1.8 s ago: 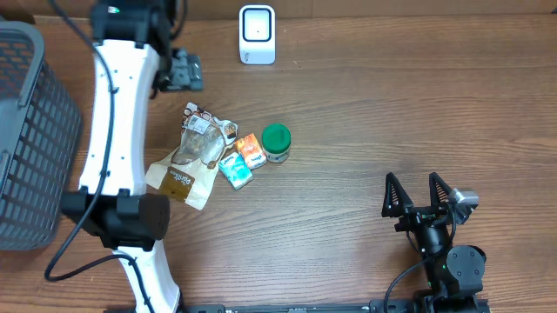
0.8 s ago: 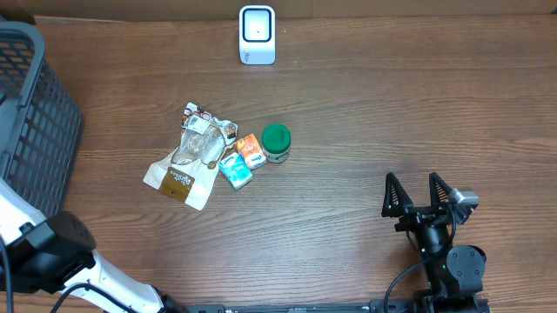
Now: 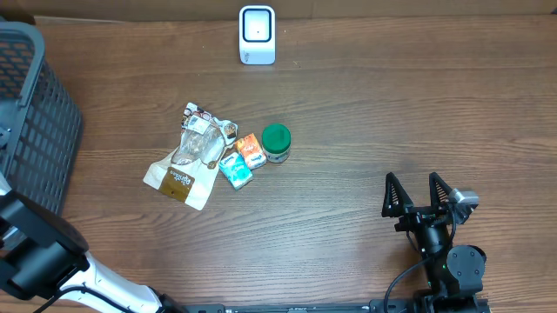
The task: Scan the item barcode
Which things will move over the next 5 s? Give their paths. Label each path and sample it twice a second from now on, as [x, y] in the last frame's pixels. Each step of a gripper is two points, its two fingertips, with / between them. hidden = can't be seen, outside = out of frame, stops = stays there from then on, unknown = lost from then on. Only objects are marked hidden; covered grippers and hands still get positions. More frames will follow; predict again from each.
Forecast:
robot's left gripper: outside outside outside outside outside/[5, 191] outside outside outside [56, 104]/[56, 104] [177, 138]/[179, 137] [153, 136]/[191, 132]

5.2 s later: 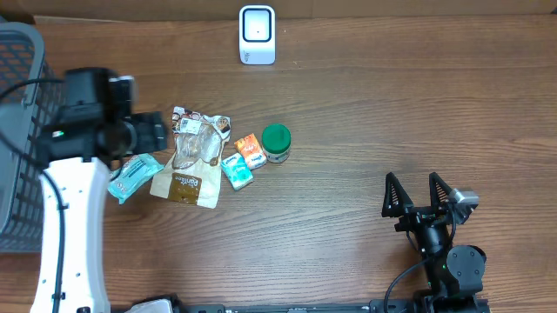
robot's left gripper: [120, 139]/[159, 131] [62, 146]/[112, 131] [48, 156]/[96, 135] stops
robot's right gripper: [393, 175]/[434, 174] [393, 175]/[434, 174] [393, 175]/[434, 174] [393, 175]/[434, 174] [384, 178]/[423, 170] [371, 175]/[412, 158] [317, 125]/[356, 105] [276, 126]/[310, 105] [262, 155]/[289, 124] [269, 145]/[296, 115] [275, 136]/[306, 120]

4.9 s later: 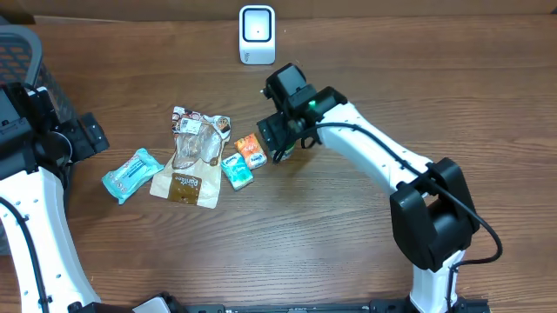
green-lidded jar: [280, 141] [280, 140] [280, 139] [279, 136] [276, 127] [282, 123] [291, 117] [286, 134] [292, 138] [299, 141] [305, 145]
robot's right gripper: [275, 136]/[306, 119] [271, 143]/[301, 126] [278, 142]/[302, 129] [275, 133]/[297, 123] [274, 122]/[287, 118] [279, 126]/[285, 122] [293, 113]/[293, 111] [283, 133]/[300, 125] [294, 140]/[315, 131] [299, 145]/[325, 133] [301, 146]/[328, 134]

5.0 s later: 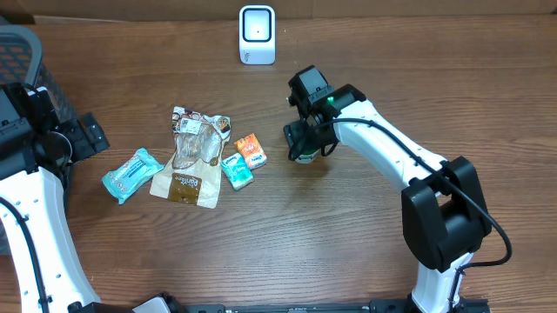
green-lidded jar: [305, 145] [305, 145] [305, 145] [305, 145] [304, 129] [303, 108] [299, 86] [284, 54] [268, 22] hidden hidden
robot's right gripper: [301, 146]/[328, 134] [302, 146]/[328, 134] [301, 145]/[328, 133] [301, 144]/[326, 133] [296, 145]/[316, 138] [303, 97]/[314, 98] [311, 87]/[314, 93] [296, 94]/[311, 96] [262, 39]/[287, 26] [255, 21]/[271, 3] [269, 27]/[280, 9]

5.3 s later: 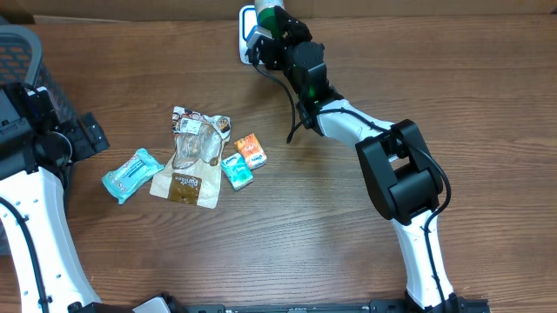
green-lidded jar: [270, 12] [276, 48] [283, 84] [298, 115] [345, 123] [392, 131] [420, 136] stops
robot's right gripper: [268, 27]/[278, 9] [253, 35]/[265, 16] [237, 65]/[252, 44] [311, 127]/[327, 112] [405, 116]/[428, 113] [408, 130]/[450, 128] [386, 91]/[431, 91] [298, 112]/[327, 106] [268, 143]/[285, 137] [268, 156]/[281, 153] [272, 162]/[273, 162]

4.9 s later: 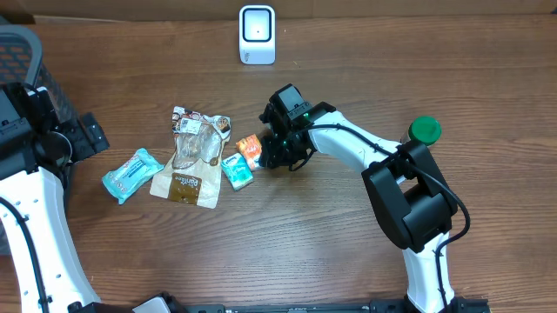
small orange packet: [251, 152] [263, 148] [274, 138] [280, 101] [303, 63] [314, 50] [278, 22] hidden [265, 4] [260, 10] [254, 17]
robot's right gripper: [271, 161]/[273, 160] [294, 156]/[294, 156] [280, 154]/[280, 154] [287, 126]/[287, 126] [314, 85]/[314, 85] [327, 81]/[327, 81] [282, 62]/[282, 62] outside [270, 4]/[270, 4] [280, 11]/[280, 11] [267, 22]/[267, 22]

